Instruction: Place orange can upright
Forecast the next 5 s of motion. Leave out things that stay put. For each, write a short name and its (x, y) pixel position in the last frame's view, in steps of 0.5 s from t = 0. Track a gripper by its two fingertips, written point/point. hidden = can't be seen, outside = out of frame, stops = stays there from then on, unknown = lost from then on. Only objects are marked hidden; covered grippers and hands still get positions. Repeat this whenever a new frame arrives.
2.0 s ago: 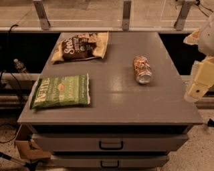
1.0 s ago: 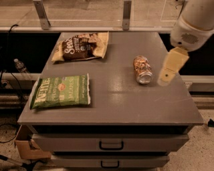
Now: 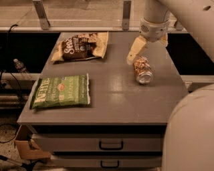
orange soda can: (142, 69) (142, 69) (142, 69) (143, 69) (144, 69) (142, 66) (141, 62) (139, 61) (137, 60) stops
robot gripper: (129, 63)/(166, 47) (127, 62)/(168, 53) (127, 64)/(171, 62) (131, 68)/(163, 65) (134, 72)/(154, 69) (132, 69)/(150, 64) (130, 65)/(145, 58) (128, 64)/(140, 55) (126, 62)/(136, 52) (127, 63)/(135, 52) (126, 63)/(134, 50)

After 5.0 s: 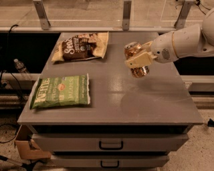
orange soda can: (136, 60) (137, 61) (137, 63) (137, 65) (138, 67) (138, 68) (137, 68) stops
robot gripper: (126, 63)/(134, 50) (128, 65)/(135, 51) (128, 68)/(135, 52) (129, 69)/(136, 54) (130, 70)/(137, 56) (130, 71)/(137, 57) (129, 71)/(136, 57) (128, 72)/(135, 57) (129, 78)/(136, 53) (133, 85)/(139, 51) (137, 88)/(144, 52)

